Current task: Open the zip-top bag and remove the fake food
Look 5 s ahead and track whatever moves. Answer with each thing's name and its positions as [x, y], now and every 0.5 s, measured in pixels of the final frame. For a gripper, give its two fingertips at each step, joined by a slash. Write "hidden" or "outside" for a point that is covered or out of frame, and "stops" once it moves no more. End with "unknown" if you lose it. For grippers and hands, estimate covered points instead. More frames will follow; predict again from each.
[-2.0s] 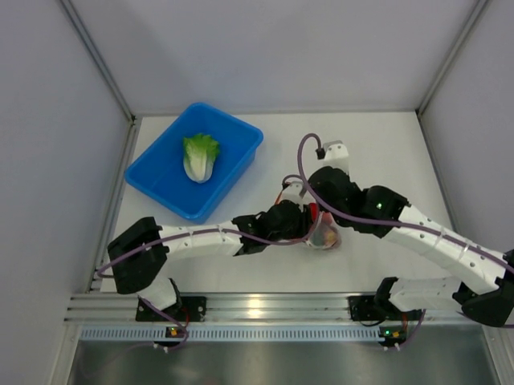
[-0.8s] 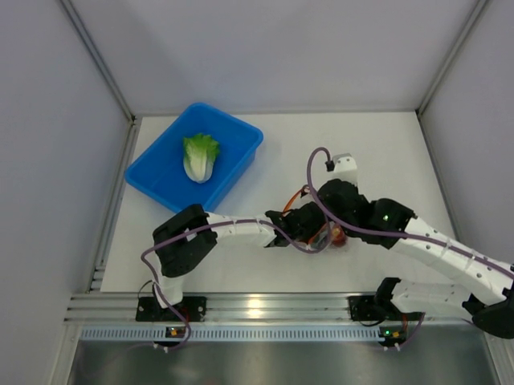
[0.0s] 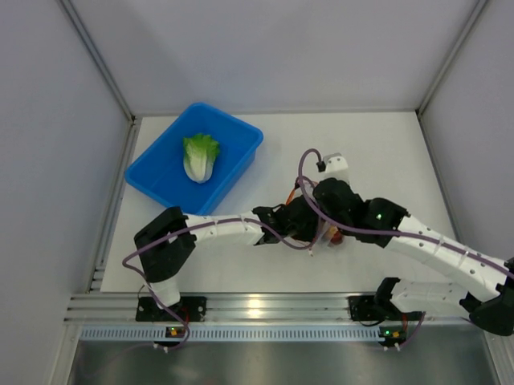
clear zip-top bag with orange seal: [317, 220] [315, 217] [312, 213] [310, 208] [308, 201] [309, 198] [312, 194] [316, 192] [317, 195] [312, 199] [307, 201]
green toy cucumber: hidden hidden hidden hidden hidden hidden [292, 182] [255, 172] [215, 156] hidden [189, 192]
dark red toy apple: [333, 233] [330, 233] [325, 232] [320, 229] [316, 220] [316, 219] [320, 217] [329, 215] stops
robot's left gripper: [307, 232]/[318, 234] [308, 226]/[318, 229] [301, 224]/[311, 227] [300, 211]/[310, 213] [303, 203]/[313, 204] [297, 206]/[308, 206] [287, 206]/[297, 207] [246, 189]/[257, 189] [204, 178]/[215, 174] [192, 177]/[210, 172] [194, 172]/[220, 163]
robot's right gripper: [327, 201]/[327, 201] [325, 195]/[325, 195] [328, 193]/[328, 193] [319, 194]/[319, 194] [311, 197]/[311, 196] [314, 195]/[314, 195] [326, 191]/[326, 190] [340, 184]/[341, 184] [340, 186]/[340, 186] [334, 192]/[334, 192] [327, 194]/[327, 194]

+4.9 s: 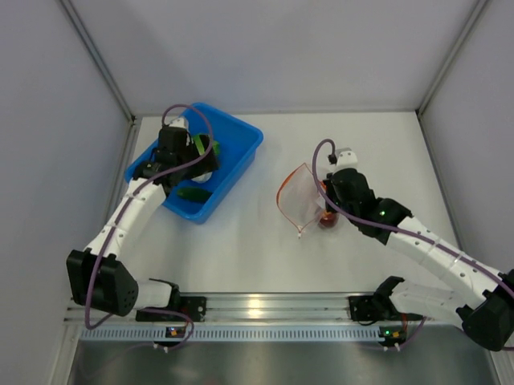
clear zip-top bag with orange seal: [308, 201] [305, 202] [305, 216] [298, 213] [306, 210] [316, 211] [318, 212] [313, 208] [313, 207] [315, 207] [314, 202]
red toy bell pepper: [333, 193] [332, 195] [314, 204] [295, 213] [302, 211] [313, 214] [316, 217] [315, 215] [316, 213] [319, 211] [322, 208]
dark red toy apple: [328, 217] [327, 217] [328, 224] [311, 232] [309, 236] [317, 237] [318, 236] [311, 234] [305, 234] [307, 234] [300, 228]
robot's left gripper: [193, 172]/[218, 163] [256, 181]/[282, 181] [289, 192]/[307, 194] [286, 193]/[301, 196] [290, 206]/[307, 211] [303, 221]/[322, 228] [305, 230]/[325, 238] [297, 219]/[321, 224] [301, 218]/[325, 224] [301, 215]/[326, 222] [301, 209]/[327, 215]
robot's right gripper: [327, 194]/[327, 194] [323, 195]/[323, 195] [309, 189]/[309, 189] [305, 181]/[305, 181] [326, 182]/[326, 182] [338, 192]/[338, 192] [343, 196]/[343, 196] [337, 206]/[337, 206] [341, 210]/[341, 210] [340, 210]/[340, 210] [331, 220]/[331, 220]

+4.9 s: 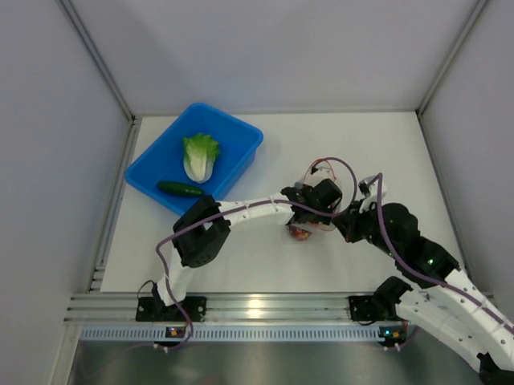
red toy bell pepper: [321, 209] [324, 207] [320, 208] [320, 209] [318, 207] [318, 201] [317, 189] [295, 177] [223, 162] [189, 187] [190, 201]
dark red toy apple: [300, 229] [300, 226] [302, 229] [317, 235] stops
robot's left gripper: [302, 210]/[327, 216] [306, 207]/[327, 212] [307, 208]/[329, 214] [310, 212]/[332, 220] [305, 208]/[327, 216] [305, 201]/[328, 210] [300, 195]/[324, 203] [279, 183]/[304, 190] [202, 171]/[226, 166] [168, 191]/[189, 181] [172, 190]/[196, 177]
robot's right gripper: [333, 218]/[333, 218] [329, 223]/[330, 223] [341, 208]/[341, 208] [346, 185]/[346, 185] [333, 191]/[333, 191] [335, 190]/[335, 190] [335, 188]/[335, 188] [338, 187]/[338, 187] [342, 186]/[342, 186] stops

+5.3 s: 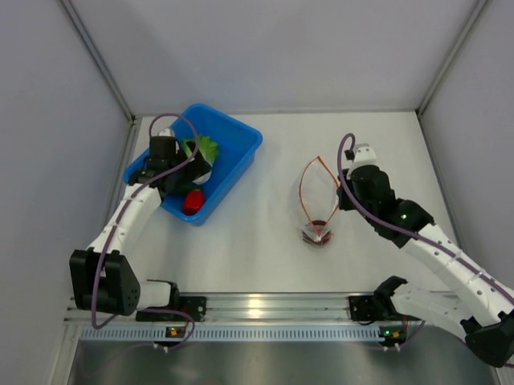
clear zip-top bag with orange seal: [315, 202] [312, 203] [313, 203] [320, 208] [327, 215] [335, 227] [337, 233] [338, 233] [339, 230] [333, 227] [317, 224]
dark red toy apple: [317, 233] [317, 233] [320, 227] [325, 233] [330, 242] [340, 254] [347, 260] [349, 248] [347, 239] [338, 232] [321, 231]
robot's left gripper: [187, 181]/[210, 168] [257, 173]/[284, 173] [298, 184]/[324, 190] [311, 197]/[326, 200] [314, 217]/[334, 222] [322, 233]/[343, 240] [327, 248]/[348, 256] [327, 252]/[350, 258] [328, 243]/[353, 248] [316, 231]/[341, 240] [288, 232]/[313, 245]
robot's right gripper: [339, 190]/[339, 190] [332, 189]/[332, 189] [330, 182]/[330, 182] [336, 184]/[336, 184] [344, 198]/[344, 198] [348, 202]/[348, 202] [349, 197]/[349, 197] [344, 194]/[344, 194] [343, 195]/[343, 195] [339, 195]/[339, 195] [319, 199]/[319, 199]

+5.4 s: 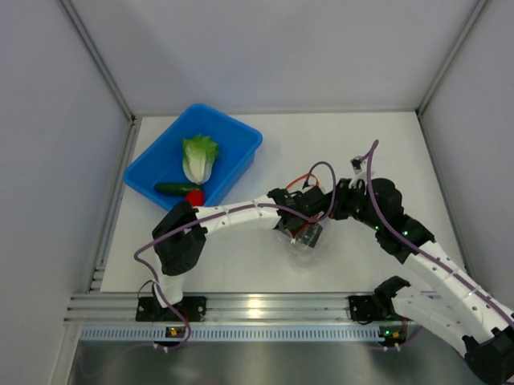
clear zip-top bag with orange seal: [304, 222] [311, 220] [317, 219] [320, 217] [323, 215] [325, 219] [327, 225] [327, 227] [329, 229] stops
dark red toy apple: [308, 230] [312, 228] [317, 226] [319, 225] hidden hidden hidden hidden [324, 236] [324, 238] [326, 240]
robot's left gripper: [283, 230]/[309, 242] [292, 224]/[318, 233] [308, 227]/[324, 233] [303, 224]/[322, 231] [304, 223]/[322, 230] [312, 209]/[334, 223] [315, 211]/[334, 226] [317, 222]/[332, 234] [318, 227]/[338, 243] [318, 231]/[338, 249] [320, 231]/[341, 248]
robot's right gripper: [314, 201]/[314, 201] [318, 202]/[318, 202] [329, 206]/[329, 206] [342, 202]/[342, 202] [345, 197]/[345, 197] [348, 206]/[348, 206] [353, 211]/[353, 211] [349, 210]/[349, 210] [349, 208]/[350, 208] [350, 212]/[350, 212] [351, 213]/[351, 213]

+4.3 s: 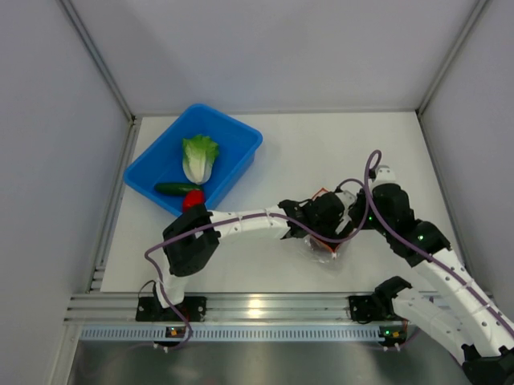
clear zip-top bag with orange seal: [329, 229] [329, 230] [330, 230] [329, 229] [323, 225] [324, 225] [325, 224] [329, 236] [313, 234] [313, 224] [315, 217]
dark red toy apple: [324, 237] [325, 240] [327, 241] [324, 237] [323, 238] hidden hidden [327, 209] [317, 197] [307, 177] [290, 164]
robot's left gripper: [318, 230]/[338, 247] [320, 231]/[340, 248] [320, 232]/[339, 248] [317, 228]/[337, 244] [316, 230]/[335, 247] [314, 221]/[333, 239] [315, 210]/[337, 228] [314, 200]/[339, 215] [304, 190]/[330, 200] [300, 180]/[328, 187] [227, 148]/[255, 143]
robot's right gripper: [350, 211]/[350, 211] [351, 213]/[351, 213] [351, 214]/[351, 214] [348, 208]/[348, 208] [337, 193]/[337, 193] [333, 191]/[333, 191] [335, 187]/[335, 187] [335, 190]/[335, 190] [325, 195]/[325, 195] [334, 191]/[334, 190] [343, 191]/[343, 191]

